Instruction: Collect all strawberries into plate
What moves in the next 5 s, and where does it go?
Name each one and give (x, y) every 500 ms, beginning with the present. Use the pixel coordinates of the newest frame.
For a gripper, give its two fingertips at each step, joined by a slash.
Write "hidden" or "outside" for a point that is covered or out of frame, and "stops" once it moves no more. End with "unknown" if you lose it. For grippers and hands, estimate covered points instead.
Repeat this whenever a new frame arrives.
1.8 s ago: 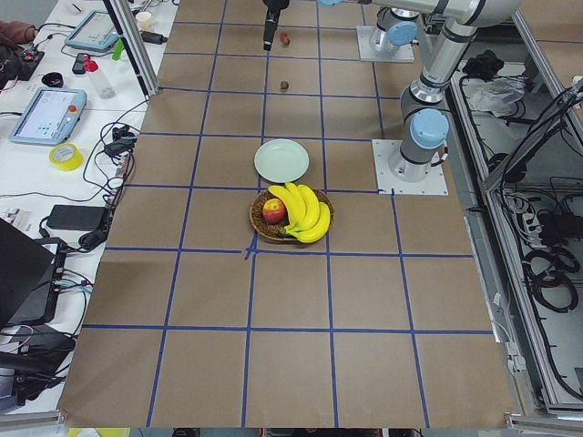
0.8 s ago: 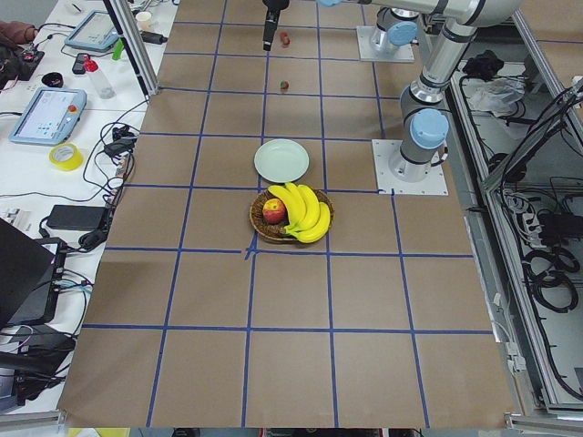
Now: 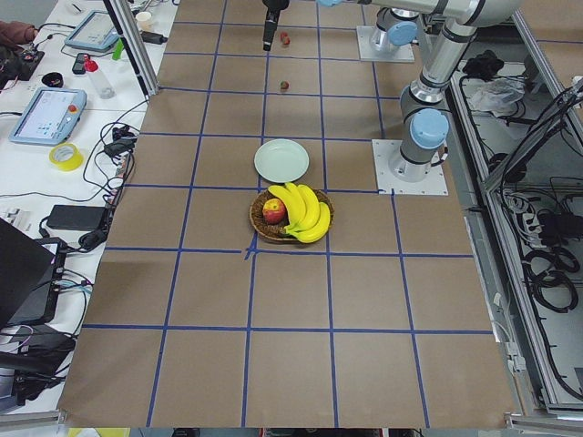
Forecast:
red strawberry: (284, 86) (284, 86) (284, 86) (284, 86) (284, 86) (284, 86) (284, 86) (284, 88) (284, 95) (283, 101) (284, 105)
robot's right gripper: outside outside (270, 5)/outside (272, 55)/(271, 42) (285, 84)/(284, 71) (287, 93)/(286, 81) (287, 93)/(287, 85) (284, 91)/(284, 87) (282, 97)/(283, 93) (285, 108)/(285, 104) (285, 109)/(286, 105)

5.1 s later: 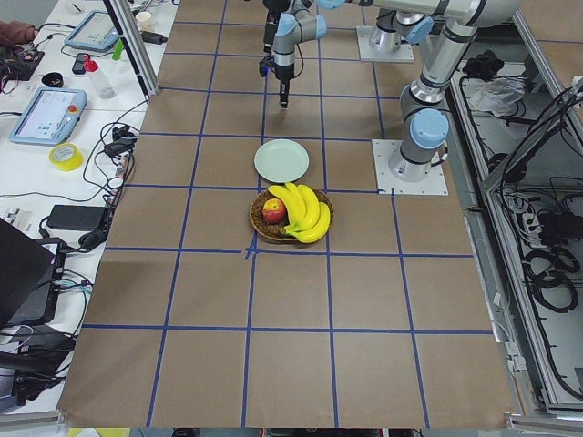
robot's left gripper: (267, 54)/(271, 36) (267, 54)/(271, 36) (266, 54)/(270, 36) (263, 58)/(267, 39) (271, 73)/(271, 54) (274, 82)/(266, 63) (279, 92)/(265, 79) (285, 104)/(271, 93) (291, 113)/(276, 104) (292, 116)/(280, 107) (291, 115)/(282, 109)
robot's right gripper: (285, 109)/(286, 105) (283, 108)/(285, 98) (275, 78)/(276, 65) (277, 50)/(278, 36) (285, 46)/(286, 33) (289, 51)/(289, 39) (288, 52)/(288, 41) (286, 50)/(286, 40) stops

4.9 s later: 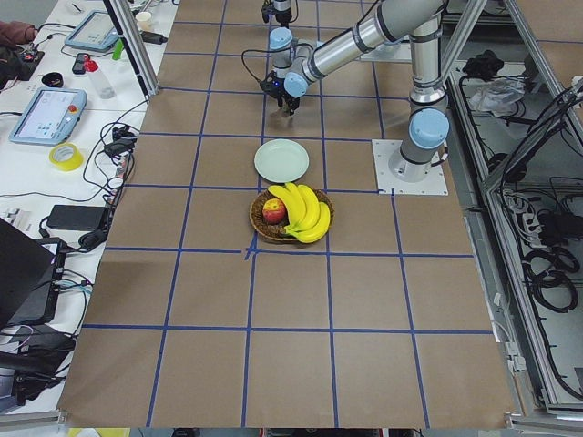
red strawberry: (285, 108) (285, 108) (280, 111) (274, 115) (273, 126) (276, 141) (278, 156) stops
robot's left gripper: (292, 116)/(281, 108) (290, 115)/(284, 110) (288, 113)/(284, 109) (276, 115)/(273, 111) (265, 134)/(264, 128) (271, 158)/(272, 152) (277, 165)/(278, 156) (268, 153)/(272, 135) (265, 125)/(268, 108) (271, 115)/(273, 99) (278, 115)/(279, 101)
robot's right gripper: (287, 48)/(287, 43) (284, 47)/(284, 43) (282, 65)/(283, 61) (286, 85)/(287, 82) (282, 105)/(284, 103) (281, 108)/(284, 102) (274, 81)/(277, 69) (263, 41)/(266, 29) (274, 31)/(274, 21) (284, 43)/(284, 34) (286, 42)/(285, 37)

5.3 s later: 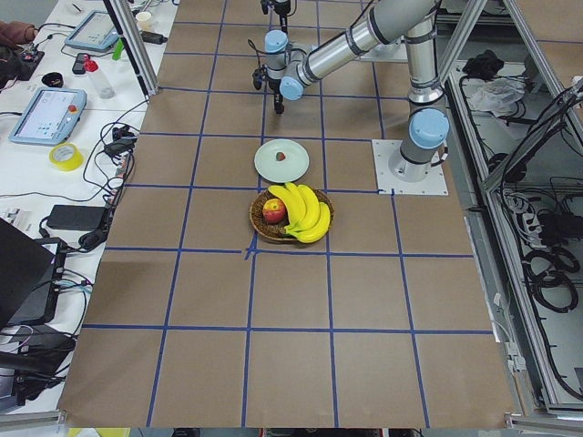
red strawberry: (280, 107) (273, 112) (267, 116) (268, 129) (277, 150) (285, 172) (291, 170) (297, 168) stops
robot's left gripper: (279, 114)/(280, 103) (279, 110)/(279, 104) (267, 116)/(268, 110) (266, 141)/(268, 134) (272, 158)/(274, 151) (271, 162)/(275, 147) (270, 132)/(271, 115) (279, 115)/(276, 100) (284, 118)/(281, 104) (284, 115)/(282, 107) (281, 112)/(279, 107)
robot's right gripper: (284, 40)/(284, 35) (278, 54)/(279, 50) (279, 84)/(280, 81) (281, 108)/(282, 104) (279, 105)/(282, 95) (260, 60)/(265, 49) (255, 4)/outside outside outside outside outside

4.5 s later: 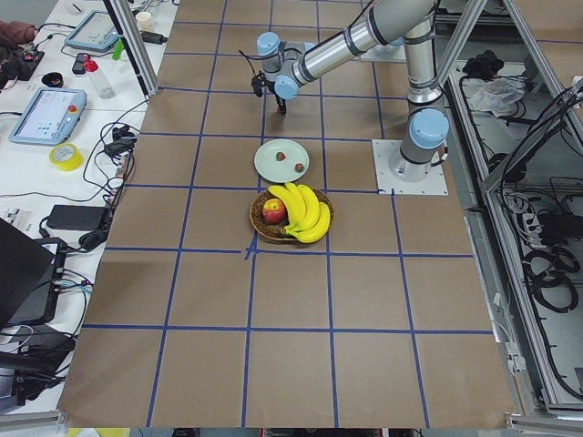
red strawberry: (281, 109) (276, 115) (271, 121) (272, 132) (280, 148) (287, 164) (291, 173) stops
robot's left gripper: (284, 116)/(282, 106) (281, 112)/(280, 107) (273, 121)/(272, 115) (270, 148)/(270, 142) (276, 167)/(276, 161) (280, 170)/(281, 162) (271, 159)/(273, 140) (262, 92)/(266, 76) (267, 54)/(270, 37) stops

